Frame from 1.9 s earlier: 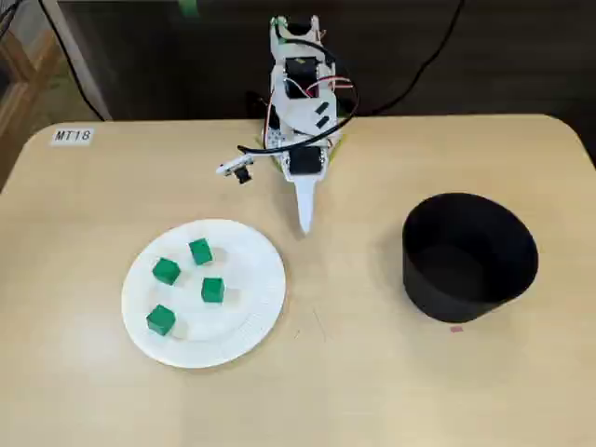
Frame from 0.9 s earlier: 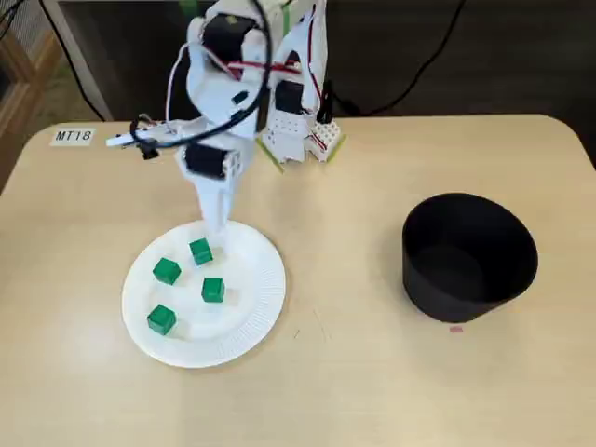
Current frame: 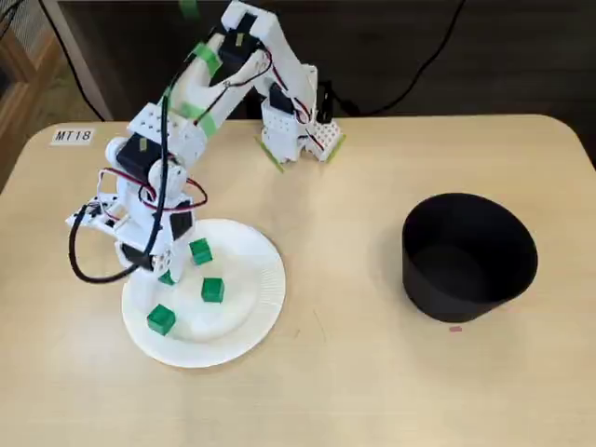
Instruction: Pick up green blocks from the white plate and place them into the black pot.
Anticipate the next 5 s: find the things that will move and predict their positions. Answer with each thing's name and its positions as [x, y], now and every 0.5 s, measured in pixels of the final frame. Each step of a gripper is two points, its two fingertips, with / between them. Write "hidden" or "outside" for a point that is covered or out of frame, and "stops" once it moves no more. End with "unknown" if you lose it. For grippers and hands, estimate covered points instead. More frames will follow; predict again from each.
green block: [161, 319] [161, 319] [160, 322] [141, 314] [235, 250] [449, 213] [489, 225] [477, 273] [474, 284] stops
gripper: [172, 281]/[146, 312] [180, 299]/[150, 337] [167, 319]/[147, 343] [149, 323]/[137, 334] [231, 249]/[225, 261] [489, 209]/[504, 213] [496, 229]/[510, 234] [453, 231]/[489, 250] [280, 223]/[280, 223] [190, 220]/[190, 220] [184, 237]/[155, 268]

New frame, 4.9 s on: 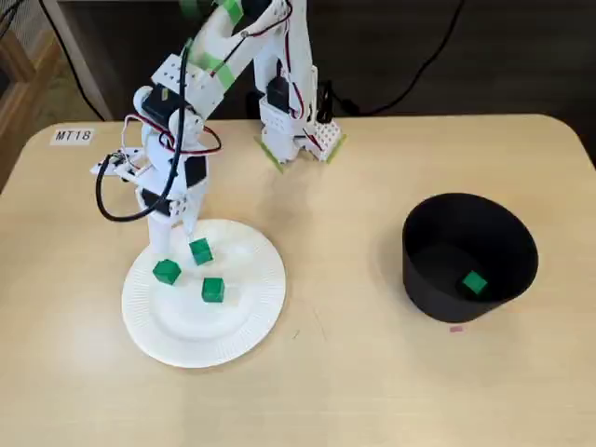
green block: [167, 271] [167, 271] [167, 271] [193, 264] [319, 236] [464, 213] [472, 296] [426, 282] stops
gripper: [185, 235]/[163, 258] [178, 253]/[148, 289] [177, 263]/[159, 286] [158, 266]/[149, 276] [349, 242]/[352, 246] [485, 216]/[497, 215] [476, 220]/[530, 214] [331, 234]/[331, 234] [225, 208]/[225, 208] [216, 197]/[204, 202] [215, 219]/[176, 240]

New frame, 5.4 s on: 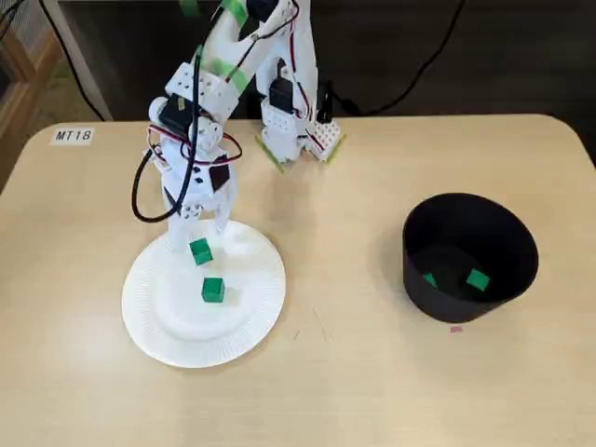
green block: [200, 251] [196, 249] [180, 242] [319, 220] [468, 205] [457, 229] [435, 258] stops
gripper: [215, 232]/[181, 250] [209, 248]/[193, 255] [164, 259]/[149, 261] [340, 227]/[338, 223] [471, 208]/[480, 203] [454, 219]/[487, 210] [377, 223]/[378, 223] [248, 219]/[248, 219] [230, 234]/[230, 234] [236, 248]/[236, 250] [229, 260]/[226, 297]

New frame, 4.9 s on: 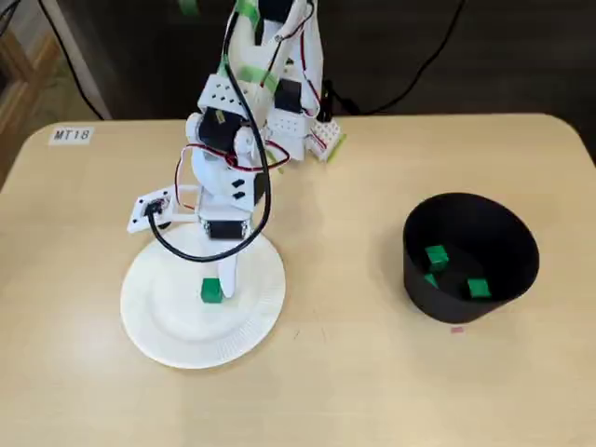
green block: [212, 290] [212, 290] [212, 290] [228, 289] [268, 286] [462, 206] [480, 234] [465, 278] [443, 284] stops
gripper: [231, 257]/[229, 294] [210, 271]/[200, 305] [217, 278]/[210, 310] [215, 284]/[213, 296] [281, 289]/[286, 295] [482, 204]/[494, 200] [491, 218]/[502, 215] [477, 217]/[529, 203] [361, 191]/[361, 191] [321, 167]/[321, 167] [315, 192]/[315, 192]

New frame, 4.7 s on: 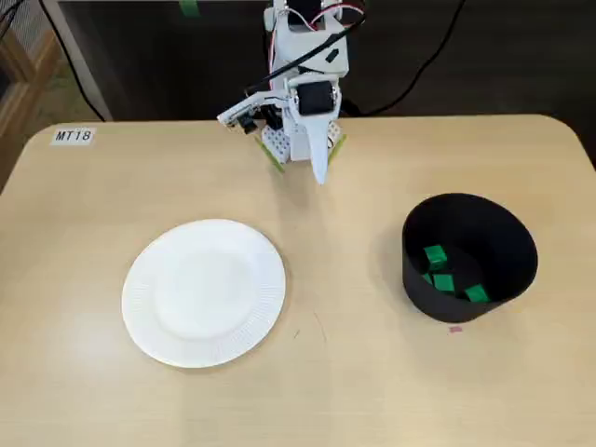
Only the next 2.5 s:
gripper: [320, 180]/[320, 180] [313, 201]/[313, 201] [312, 216]/[312, 216] stops

